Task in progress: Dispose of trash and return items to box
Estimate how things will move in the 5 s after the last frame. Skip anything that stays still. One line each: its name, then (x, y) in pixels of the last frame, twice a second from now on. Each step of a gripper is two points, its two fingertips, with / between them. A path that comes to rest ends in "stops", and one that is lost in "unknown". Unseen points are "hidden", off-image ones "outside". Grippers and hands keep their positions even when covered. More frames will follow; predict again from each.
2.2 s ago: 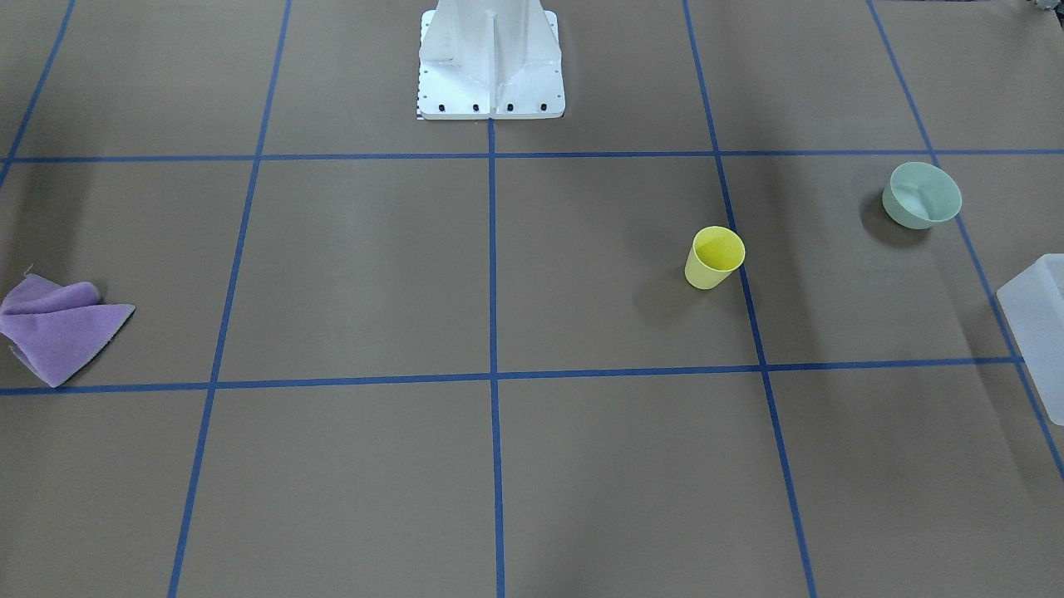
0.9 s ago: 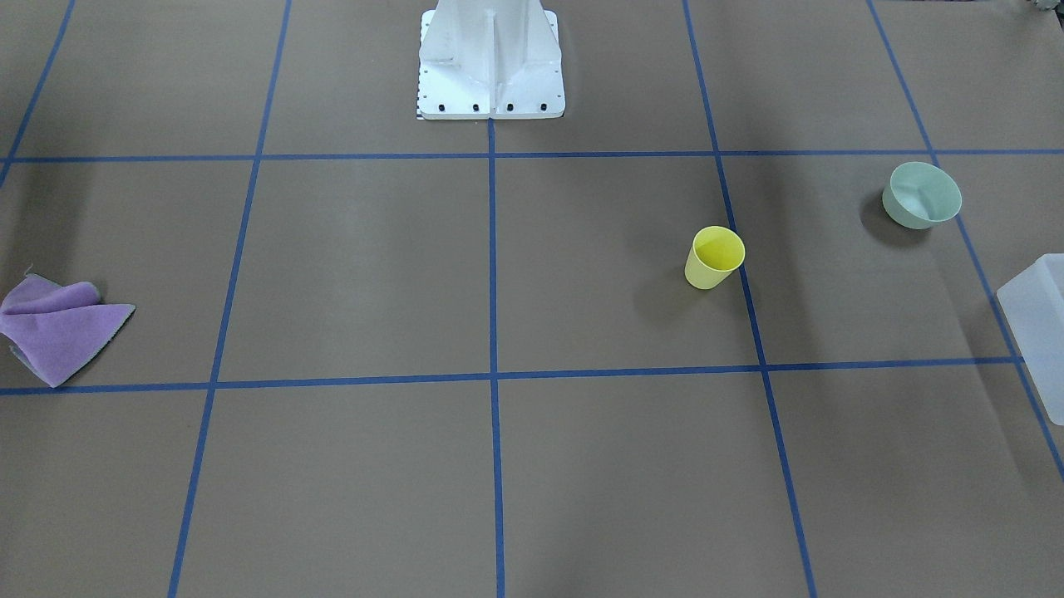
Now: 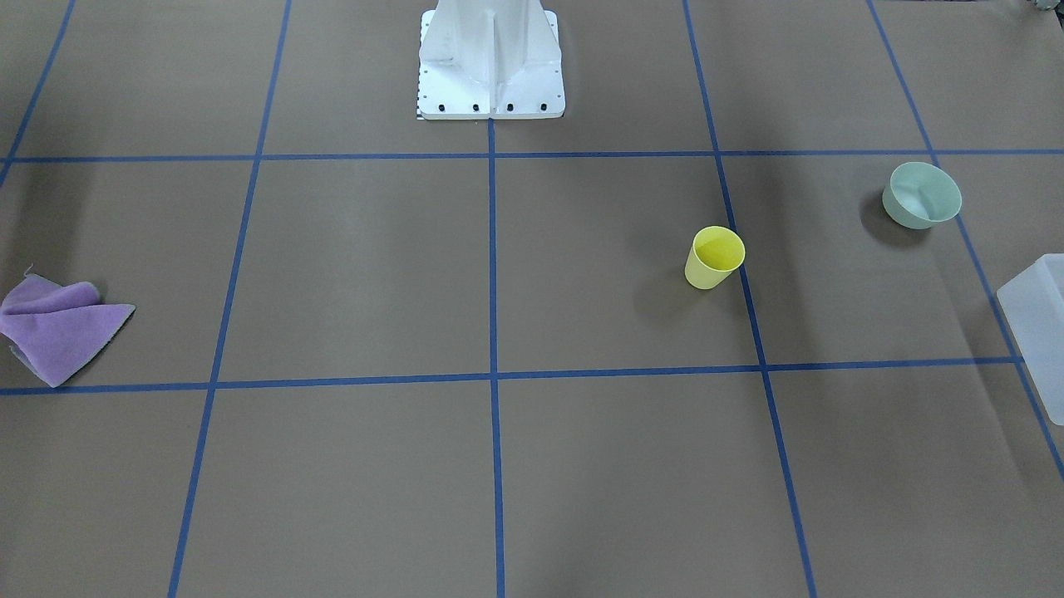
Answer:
right gripper: outside outside (1027, 163)/(1062, 164) (1002, 165)/(1042, 167) (961, 170)/(1007, 171) (938, 178)/(980, 181) (938, 190)/(963, 192) (942, 197)/(952, 199) (945, 189)/(954, 191) (948, 181)/(956, 183) outside

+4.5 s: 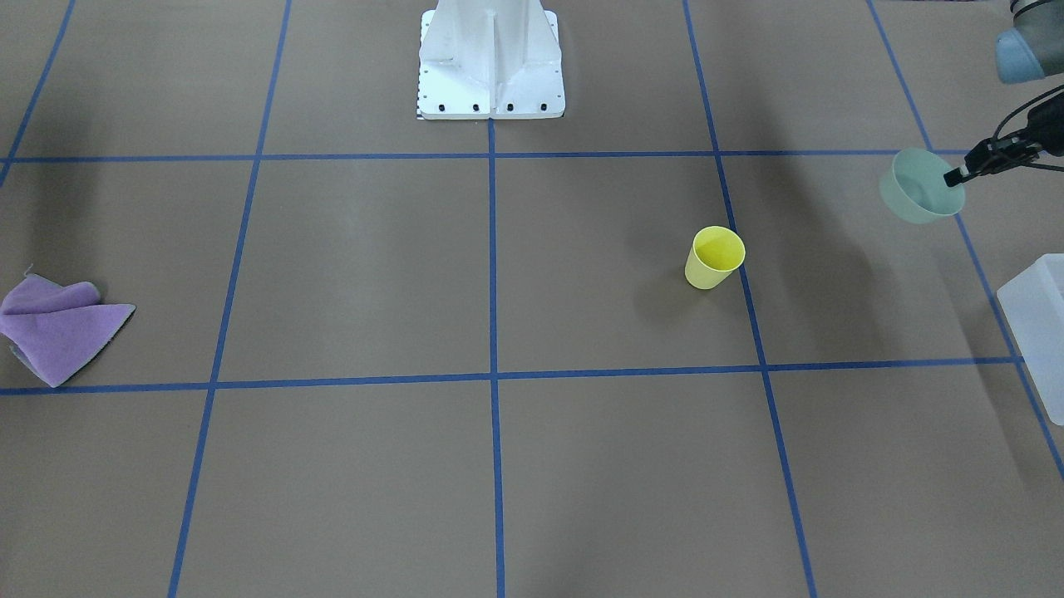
purple cloth: (60, 327) (60, 327) (60, 327) (64, 330) (61, 329) (28, 314) (8, 278) hidden hidden hidden hidden

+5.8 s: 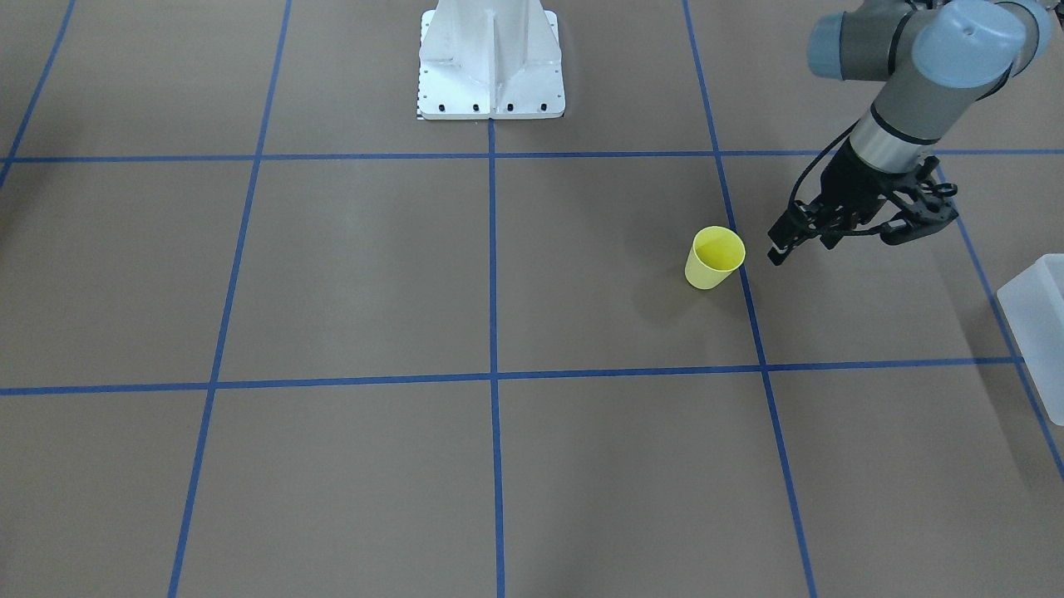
yellow cup: (713, 257) (713, 257) (713, 257) (714, 257) (777, 240) (831, 224) hidden hidden hidden hidden hidden
right gripper: (775, 259)/(826, 244) (760, 255)/(798, 242) (745, 250)/(769, 241) (731, 245)/(743, 239) (798, 228)/(809, 222) (856, 213)/(868, 208) outside outside outside outside outside

